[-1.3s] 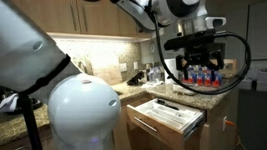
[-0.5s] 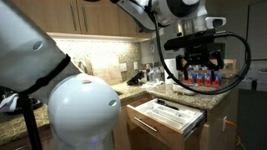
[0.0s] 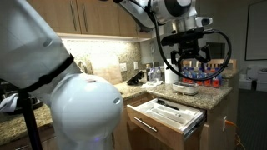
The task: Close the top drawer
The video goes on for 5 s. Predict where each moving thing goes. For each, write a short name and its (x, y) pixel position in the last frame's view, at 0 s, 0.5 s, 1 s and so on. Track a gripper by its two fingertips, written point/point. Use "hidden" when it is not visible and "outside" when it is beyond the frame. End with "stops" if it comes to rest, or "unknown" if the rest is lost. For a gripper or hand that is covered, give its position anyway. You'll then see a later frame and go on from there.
gripper: (203, 72)/(182, 73) (203, 66)/(183, 68) (199, 67)/(180, 68) (189, 73)/(173, 74) (181, 75)/(167, 77) (178, 76)/(164, 77) (176, 79)/(162, 80) (168, 95)/(155, 92) (168, 106)/(155, 101) (168, 116)/(156, 110) (166, 119)/(154, 113)

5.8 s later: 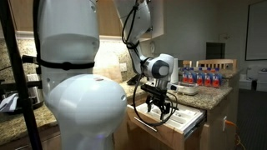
wooden drawer with metal handle: (166, 120) (166, 120) (166, 120) (168, 119) (170, 118) (172, 116) (175, 115) (176, 114) (177, 113) (179, 112) (181, 111)
gripper: (161, 119)/(149, 112) (157, 124)/(144, 116) (153, 123)/(140, 117) (154, 124)/(142, 119) (158, 121)/(146, 117) (161, 119)/(150, 115) (164, 116)/(155, 112) (168, 114)/(159, 110) (170, 112)/(161, 109) (173, 110)/(164, 107) (178, 108)/(169, 105)

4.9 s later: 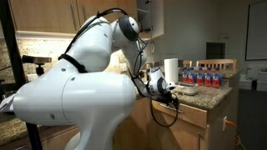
gripper: (177, 109)/(169, 106) (178, 107)/(169, 105) (173, 103)/(164, 101) (167, 105)/(158, 103) (168, 109)/(159, 105) (169, 110)/(161, 107) (173, 111)/(164, 108) (174, 111)/(165, 109) (171, 109)/(161, 108) (168, 111)/(158, 109) (166, 115)/(154, 112)

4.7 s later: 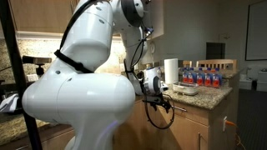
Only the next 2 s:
gripper: (167, 112)/(157, 110) (169, 115)/(157, 112) (169, 111)/(155, 108) (163, 104)/(149, 102) (162, 102)/(148, 101)

